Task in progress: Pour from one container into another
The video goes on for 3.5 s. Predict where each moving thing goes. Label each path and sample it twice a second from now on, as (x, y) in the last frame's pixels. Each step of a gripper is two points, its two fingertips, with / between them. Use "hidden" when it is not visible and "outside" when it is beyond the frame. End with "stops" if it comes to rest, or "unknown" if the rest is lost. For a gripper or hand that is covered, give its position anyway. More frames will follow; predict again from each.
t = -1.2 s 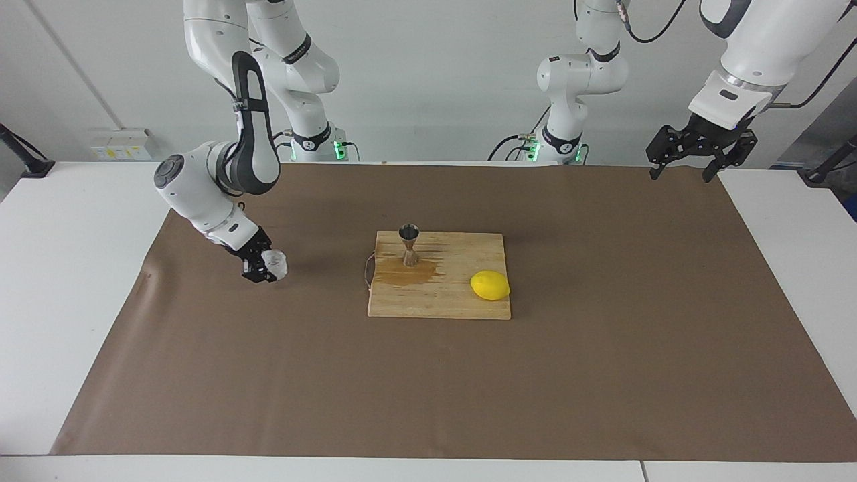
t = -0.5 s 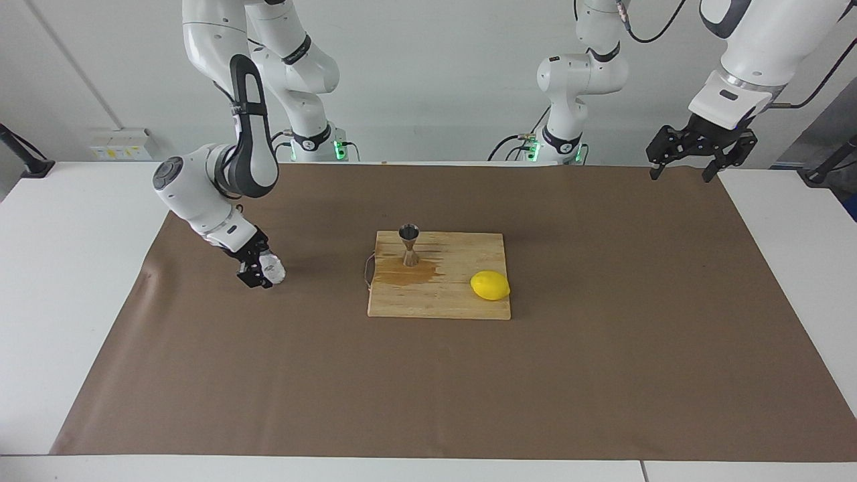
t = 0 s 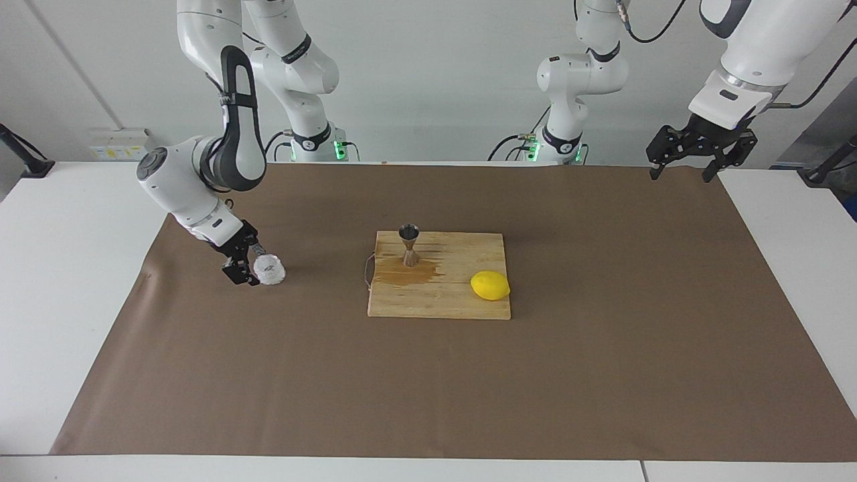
robot's right gripper: (257, 284)/(262, 255) (234, 280)/(247, 251) (237, 279)/(265, 250) (239, 247)/(284, 230) (223, 210)/(271, 210) (232, 191)/(278, 196) (221, 183)/(266, 189) (219, 181)/(263, 188)

